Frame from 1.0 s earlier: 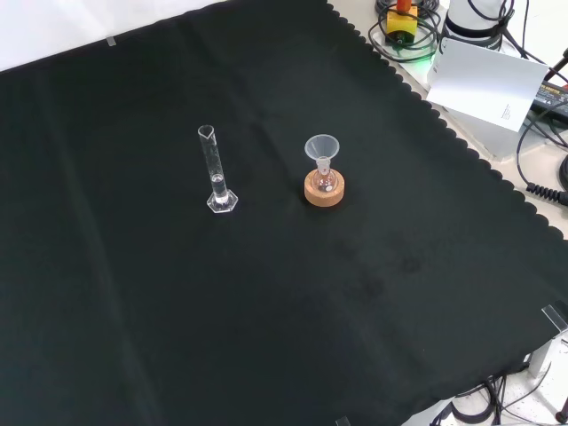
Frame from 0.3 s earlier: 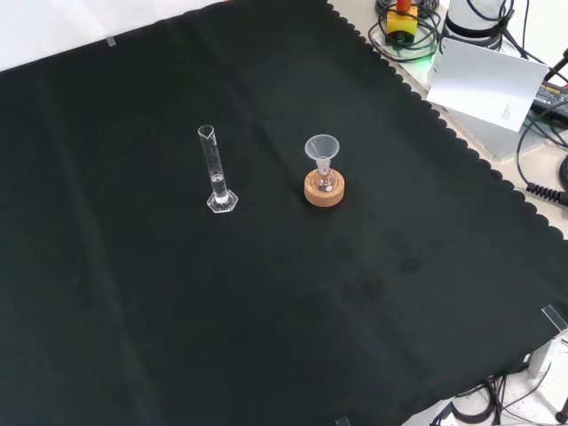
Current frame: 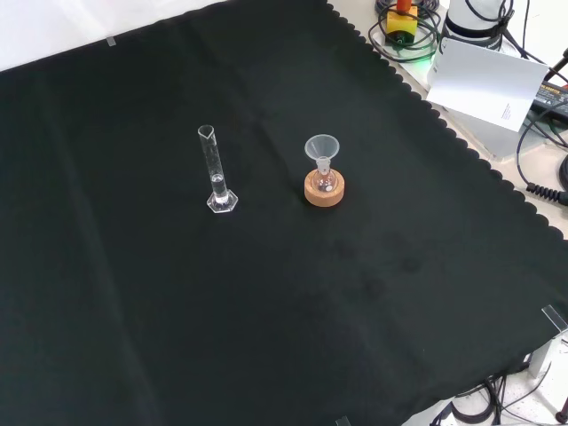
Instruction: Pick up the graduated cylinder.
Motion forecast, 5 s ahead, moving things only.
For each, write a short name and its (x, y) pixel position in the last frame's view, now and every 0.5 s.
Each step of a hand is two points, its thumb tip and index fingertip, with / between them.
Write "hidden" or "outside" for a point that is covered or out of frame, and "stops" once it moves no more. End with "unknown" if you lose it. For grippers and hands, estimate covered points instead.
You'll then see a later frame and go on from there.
white and black robot hand: outside outside (246, 20)/(189, 5) (229, 61)/(174, 50) (225, 66)/(165, 51) (225, 102)/(169, 93) (229, 117)/(174, 110) (232, 131)/(178, 127) (235, 143)/(182, 140) (236, 149)/(184, 150) (237, 156)/(186, 157)

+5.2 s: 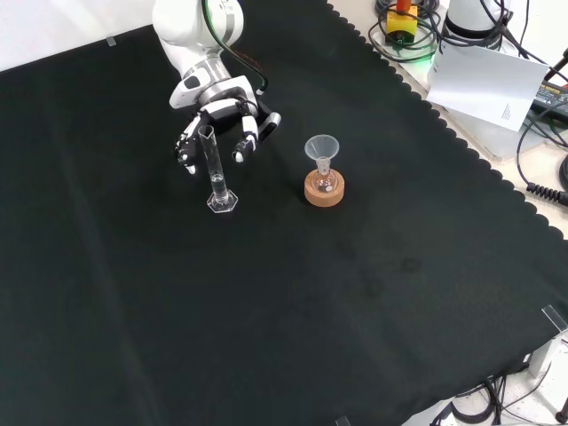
clear glass graduated cylinder: (216, 170) (216, 170) (216, 170) (216, 170) (216, 170) (216, 170) (216, 170) (217, 169) (218, 157) (219, 136) (230, 115)
white and black robot hand: (238, 159)/(186, 160) (237, 163)/(189, 164) (235, 166)/(189, 167) (233, 169)/(189, 169) (233, 170)/(191, 170) (231, 170)/(193, 171) (229, 170)/(198, 172) (228, 171)/(202, 173) (228, 160)/(205, 162) (230, 142)/(207, 143) (240, 122)/(217, 121)

